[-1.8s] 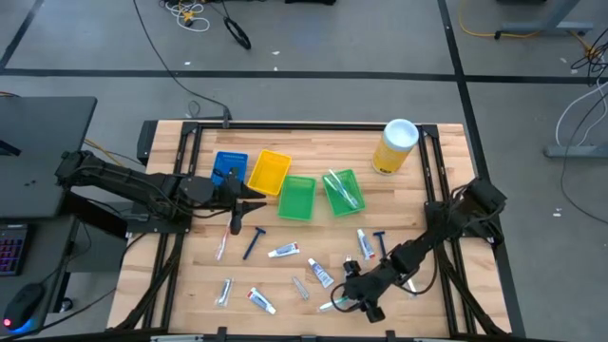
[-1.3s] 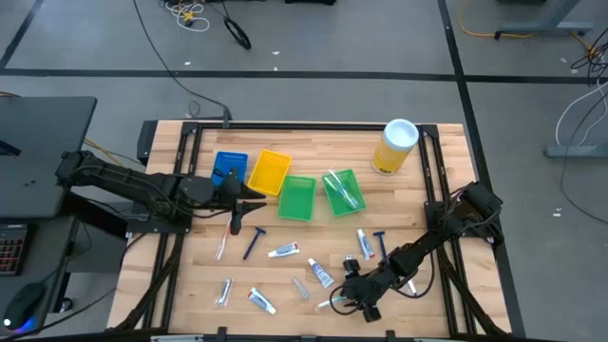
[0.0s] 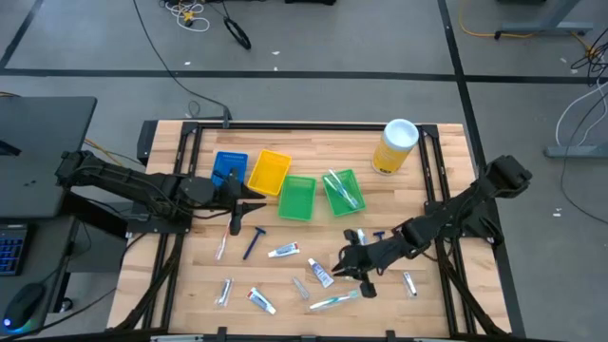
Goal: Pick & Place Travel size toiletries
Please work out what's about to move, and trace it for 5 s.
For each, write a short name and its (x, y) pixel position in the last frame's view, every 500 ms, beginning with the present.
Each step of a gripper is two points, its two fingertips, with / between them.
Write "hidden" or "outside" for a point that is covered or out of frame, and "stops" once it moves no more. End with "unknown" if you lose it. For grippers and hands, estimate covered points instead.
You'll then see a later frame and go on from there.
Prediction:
wrapped teal toothbrush: (335, 301) (335, 301) (335, 301) (335, 301) (333, 301) (333, 300) (333, 296) (332, 295) (332, 295) (332, 295) (333, 251)
robot's right gripper: (333, 275)/(332, 271) (333, 279)/(332, 275) (333, 278)/(332, 274) (333, 278)/(330, 269) (337, 310)/(332, 299) (334, 303)/(330, 293) (331, 305)/(327, 295) (333, 300)/(330, 289) (332, 297)/(329, 289) (330, 296)/(329, 294) (329, 256)/(329, 254)

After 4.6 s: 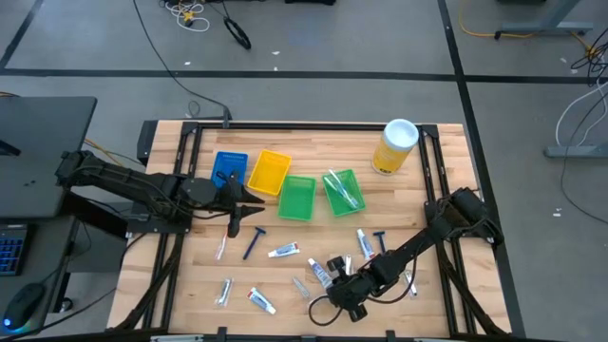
wrapped teal toothbrush: (332, 294) (333, 240) (337, 211) (340, 188) stops
robot's left gripper: (264, 202)/(264, 209) (264, 202)/(264, 208) (264, 202)/(264, 208) (264, 202)/(264, 208) (264, 201)/(264, 208) (264, 201)/(264, 208) (265, 208)/(265, 214) (256, 203)/(258, 209) (235, 209)/(242, 218) (230, 220)/(239, 226) (227, 221)/(237, 226)
robot's right gripper: (330, 295)/(329, 293) (330, 237)/(330, 236) (334, 177)/(335, 176) (336, 181)/(338, 181) (336, 189)/(339, 186) (329, 181)/(334, 174) (316, 185)/(319, 178) stops

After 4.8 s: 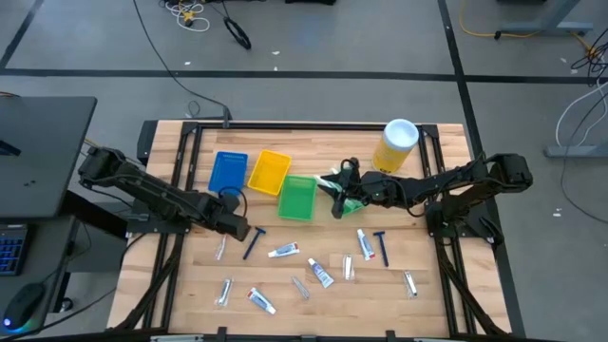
wrapped red toothbrush: (224, 239) (224, 239) (224, 239) (233, 230) (245, 219) (256, 207) (279, 201) (295, 198) (303, 196) (309, 194) (310, 193)
robot's left gripper: (228, 221)/(238, 226) (226, 223)/(235, 229) (227, 225)/(236, 230) (227, 227)/(233, 230) (234, 226)/(235, 227) (260, 204)/(261, 205) (295, 191)/(295, 192) (305, 188)/(305, 190) (315, 186)/(315, 188) stops
robot's right gripper: (318, 185)/(321, 177) (318, 182)/(321, 175) (317, 183)/(321, 175) (317, 183)/(321, 175) (317, 183)/(320, 175) (316, 184)/(319, 177) (312, 197)/(313, 188) (312, 196)/(313, 181) (311, 196)/(311, 181) (310, 193)/(310, 178) (300, 194)/(301, 180)

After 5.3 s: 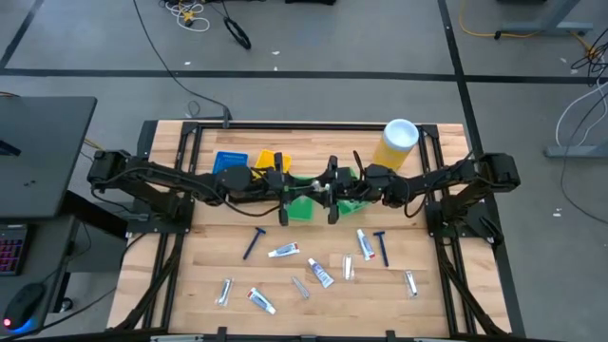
wrapped red toothbrush: (311, 192) (311, 189) (311, 189) (311, 188) (313, 187) (333, 188) (340, 188) stops
robot's left gripper: (314, 185)/(315, 186) (314, 181)/(314, 184) (314, 181)/(314, 185) (313, 181)/(314, 185) (309, 178)/(311, 185) (301, 177)/(305, 187) (302, 177)/(306, 187) (302, 177)/(306, 187) (301, 177)/(305, 187) (297, 201)/(298, 209) (269, 223)/(273, 229)
robot's right gripper: (300, 190)/(301, 182) (300, 188)/(301, 185) (300, 189)/(300, 186) (301, 187)/(301, 185) (304, 189)/(304, 187) (330, 185)/(331, 184) (339, 187)/(340, 185) (339, 190)/(341, 188) (337, 187)/(342, 180) (327, 191)/(330, 181) (323, 207)/(327, 193)

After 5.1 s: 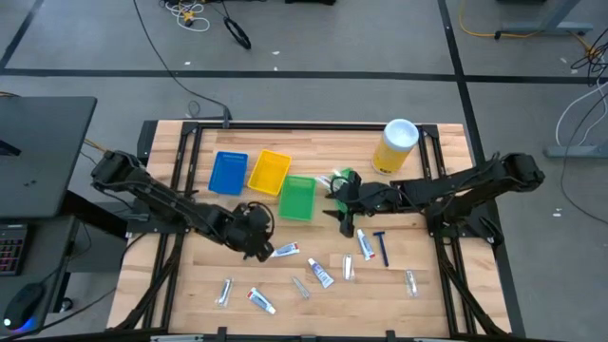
dark blue razor: hidden (254, 242) (254, 242) (254, 242) (253, 242) hidden hidden (233, 207) (222, 168) (223, 169) (225, 178)
robot's left gripper: (268, 228)/(272, 234) (253, 231)/(260, 239) (253, 230)/(261, 240) (253, 232)/(262, 242) (251, 231)/(259, 240) (252, 234)/(256, 238) (254, 233)/(256, 234) (238, 209)/(241, 211) (231, 172)/(233, 174) (229, 161)/(231, 162) (228, 168)/(230, 169)
robot's right gripper: (323, 212)/(325, 197) (318, 230)/(319, 215) stops

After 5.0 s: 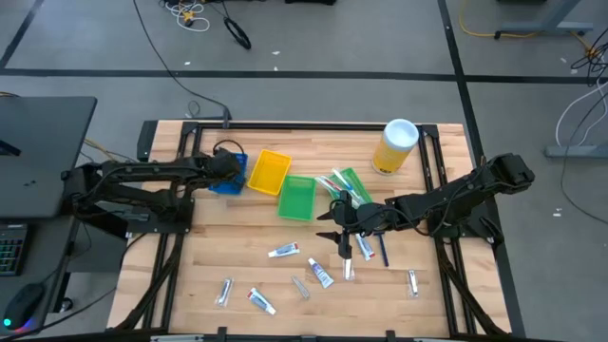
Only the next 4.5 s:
robot's left gripper: (228, 168)/(230, 169) (230, 171)/(234, 173) (234, 165)/(240, 169) (247, 150)/(252, 155) (252, 145)/(257, 150) stops
robot's right gripper: (317, 234)/(318, 219) (316, 234)/(318, 219) (317, 234)/(319, 219) (342, 240)/(346, 228) (374, 250)/(383, 241) (373, 253)/(384, 246) (374, 244)/(385, 237) (377, 242)/(387, 238) stops

